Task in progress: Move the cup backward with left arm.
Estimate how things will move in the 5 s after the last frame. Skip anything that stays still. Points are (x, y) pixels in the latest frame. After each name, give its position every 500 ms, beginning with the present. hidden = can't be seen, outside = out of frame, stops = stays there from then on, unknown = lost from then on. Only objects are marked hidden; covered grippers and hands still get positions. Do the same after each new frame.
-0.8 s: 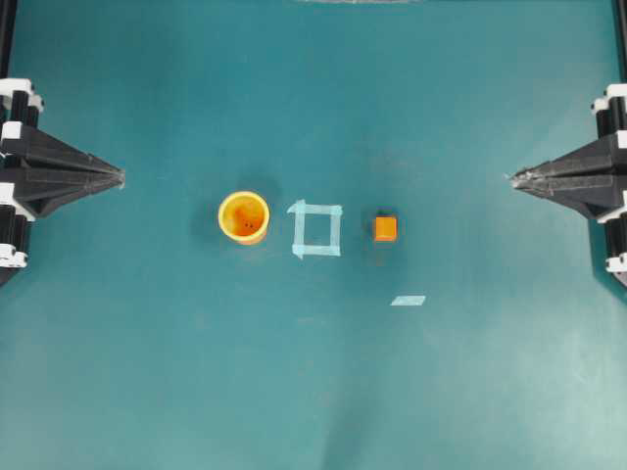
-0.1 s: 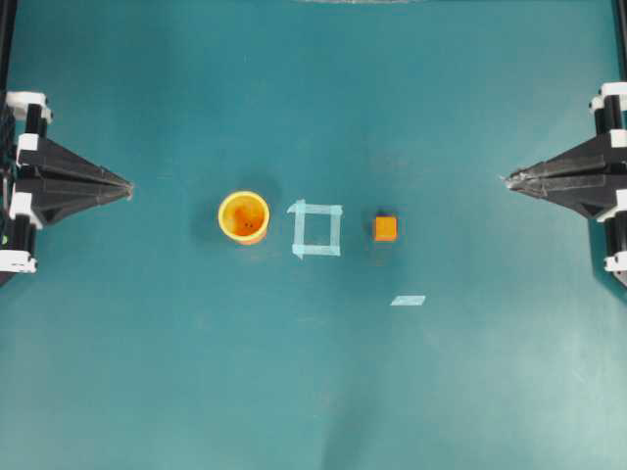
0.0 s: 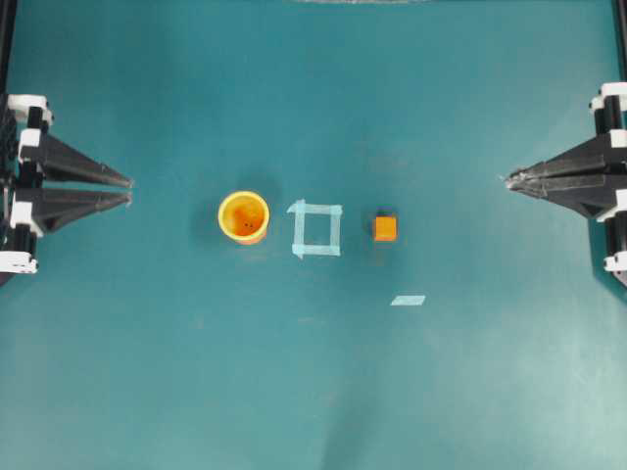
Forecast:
orange cup: (243, 217) (243, 217) (243, 217) (243, 217) (243, 217) (247, 218) (253, 218) (259, 218) (262, 164) (265, 112) (267, 63)
robot's left gripper: (104, 187) (119, 197) (170, 206) (192, 209) (215, 220) (235, 220) (251, 220) (253, 218) (257, 168) (263, 102) (266, 55)

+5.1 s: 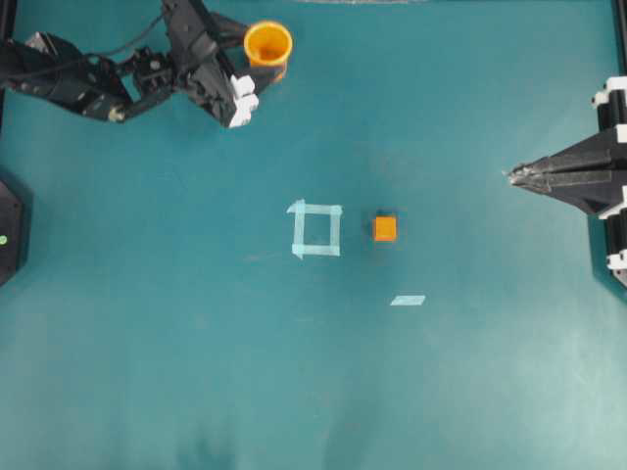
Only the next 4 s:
orange cup: (267, 51) (263, 31) (262, 24) stops
robot's left gripper: (265, 46) (260, 19) (260, 18) stops

